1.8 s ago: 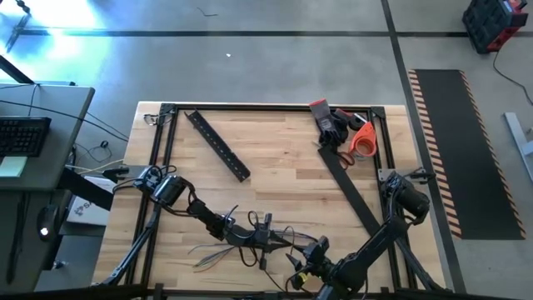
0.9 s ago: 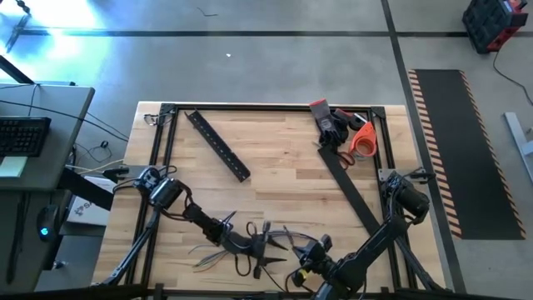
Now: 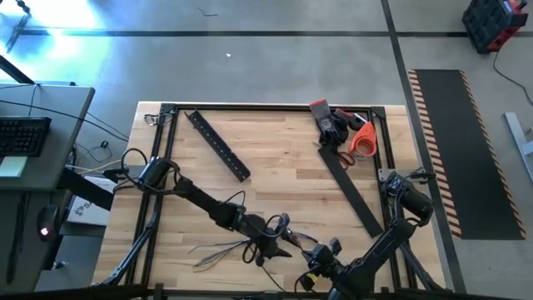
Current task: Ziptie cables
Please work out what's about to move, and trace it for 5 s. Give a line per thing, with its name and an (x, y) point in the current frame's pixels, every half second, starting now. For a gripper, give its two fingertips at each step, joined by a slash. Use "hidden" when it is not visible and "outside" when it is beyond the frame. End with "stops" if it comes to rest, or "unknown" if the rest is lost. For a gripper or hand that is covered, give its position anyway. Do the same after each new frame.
robot's right gripper: (302, 252)/(302, 252) (301, 254)/(301, 254) (300, 256)/(300, 256) (300, 257)/(300, 257) (300, 257)/(300, 257) (303, 260)/(304, 257) (296, 263)/(299, 253) (299, 260)/(299, 260) (300, 258)/(300, 258) (301, 258)/(301, 258) (305, 266)/(306, 261)

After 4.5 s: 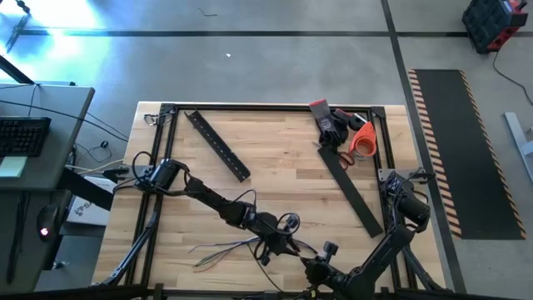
robot's right gripper: (301, 258)/(301, 258) (305, 266)/(306, 261) (295, 265)/(297, 255) (301, 256)/(302, 251) (299, 256)/(300, 254) (303, 254)/(303, 254) (303, 254)/(303, 254) (303, 254)/(303, 254) (311, 265)/(311, 265) (304, 274)/(305, 273) (299, 257)/(302, 248)

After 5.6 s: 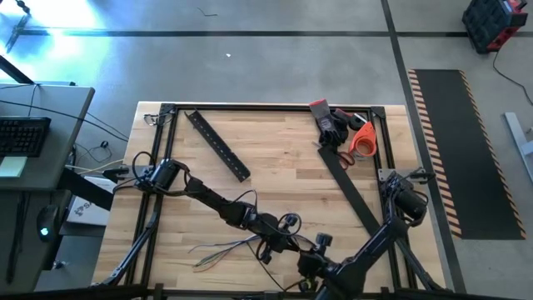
black zip tie: (298, 247) (300, 247) (302, 248) (302, 248) (303, 250) (304, 252) (303, 252) (303, 252) (302, 252) (302, 255) (303, 257)
robot's left gripper: (299, 249)/(299, 249) (297, 245)/(297, 245) (296, 244)/(296, 244) (296, 244)/(296, 244) (295, 244)/(295, 244) (292, 243)/(292, 243) (292, 244)/(292, 244) (291, 244)/(291, 245) (291, 245)/(291, 245) (288, 244)/(288, 244) (286, 244)/(286, 244)
robot's right gripper: (301, 252)/(301, 251) (317, 262)/(317, 262) (307, 273)/(308, 270) (294, 248)/(297, 241) (300, 250)/(300, 250) (336, 266)/(336, 266) (299, 271)/(300, 267) (293, 246)/(296, 239) (292, 246)/(293, 245) (306, 262)/(306, 262) (322, 270)/(322, 270)

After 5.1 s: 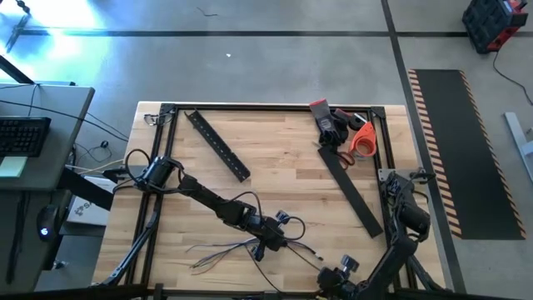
multicolored wire bundle: (253, 245) (253, 245) (253, 245) (253, 245) (263, 249) (273, 253) (278, 253) stops
black zip tie: (303, 257) (303, 257) (303, 257) (302, 257) (308, 259) (313, 262) (316, 262) stops
black zip tie: (260, 268) (260, 268) (260, 268) (260, 268) (270, 272) (279, 275) (285, 276) stops
black slotted cable duct: (217, 145) (217, 145) (217, 145) (217, 145) (217, 145) (217, 145) (217, 145) (217, 145) (217, 145) (226, 161) (231, 191)
robot's left gripper: (286, 244)/(286, 244) (286, 244)/(286, 244) (286, 244)/(286, 244) (286, 245)/(286, 245) (286, 245)/(286, 245) (285, 242)/(285, 242) (283, 230)/(283, 230) (245, 182)/(245, 183) (233, 166)/(230, 170) (253, 190)/(253, 190) (281, 201)/(281, 201)
robot's right gripper: (325, 275)/(327, 273) (296, 268)/(300, 257) (286, 249)/(289, 243) (289, 247)/(290, 246) (311, 262)/(311, 262) (321, 266)/(321, 266) (314, 263)/(317, 259) (307, 286)/(314, 268) (309, 288)/(315, 270) (304, 283)/(311, 266) (292, 271)/(299, 255)

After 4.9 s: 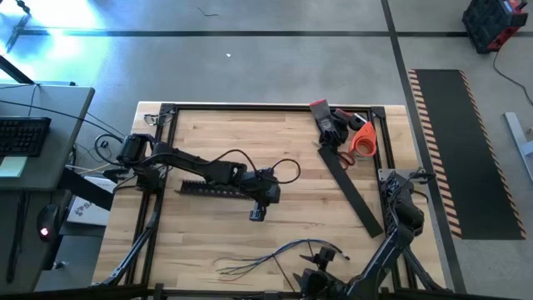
multicolored wire bundle: (278, 253) (278, 253) (278, 253) (278, 253) (278, 253) (278, 250) (278, 247) (279, 246) (282, 248) (283, 248) (265, 233)
black zip tie: (317, 263) (317, 263) (317, 263) (318, 265) (318, 265) (316, 263) (306, 261) (301, 259) (303, 258) (304, 260) (290, 252)
black zip tie: (285, 276) (285, 276) (285, 276) (285, 276) (285, 276) (284, 276) (282, 275) (283, 272) (284, 271) (274, 270) (246, 257)
black slotted cable duct: (228, 191) (243, 194) (246, 197) stops
robot's left gripper: (277, 201)/(277, 201) (296, 204)/(296, 205) (301, 207)/(299, 214) (266, 257)/(264, 265) (250, 255)/(249, 262) (249, 252)/(249, 259) (255, 252)/(255, 262) (264, 251)/(263, 263) (271, 246)/(272, 258) (254, 242)/(254, 243) (220, 222)/(220, 222)
robot's right gripper: (294, 273)/(301, 256) (293, 271)/(300, 255) (314, 275)/(320, 260) (342, 264)/(348, 256) (342, 257)/(347, 248) (341, 251)/(342, 247) (331, 242)/(331, 242) (319, 247)/(319, 247) (317, 252)/(317, 252) (328, 259)/(328, 259) (318, 247)/(318, 247)

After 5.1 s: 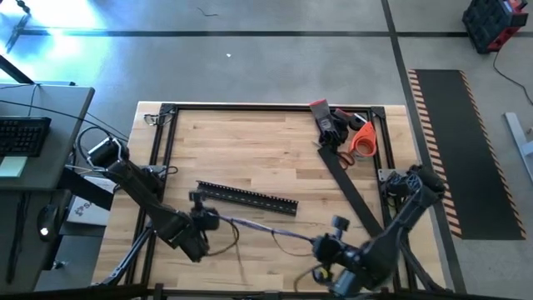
multicolored wire bundle: (260, 227) (249, 205) (248, 200) (250, 200) stops
black zip tie: (286, 249) (269, 220) (265, 225) (264, 231) (265, 234) (270, 236) stops
black zip tie: (239, 253) (222, 237) (220, 232) (216, 226) (222, 224) (226, 225) (227, 225) (228, 225) stops
flat black duct cover: (351, 192) (351, 192) (351, 192) (351, 192) (351, 192) (351, 192) (351, 192) (351, 192) (349, 193) (344, 199) (338, 205)
robot's left gripper: (214, 213)/(214, 213) (196, 187)/(196, 187) (193, 181)/(193, 181) (187, 174)/(187, 181) (207, 187)/(209, 195) (219, 216)/(220, 224) (215, 212)/(216, 220) (242, 215)/(242, 223) (235, 234)/(234, 243) (231, 239)/(231, 248) (231, 239)/(231, 248)
robot's right gripper: (313, 241)/(313, 241) (297, 214)/(297, 214) (292, 204)/(292, 203) (298, 204)/(298, 204) (306, 210)/(307, 209) (309, 223)/(309, 218) (313, 233)/(315, 222) (324, 191)/(332, 182) (334, 184)/(347, 174) (335, 184)/(337, 182) (318, 198)/(318, 197)

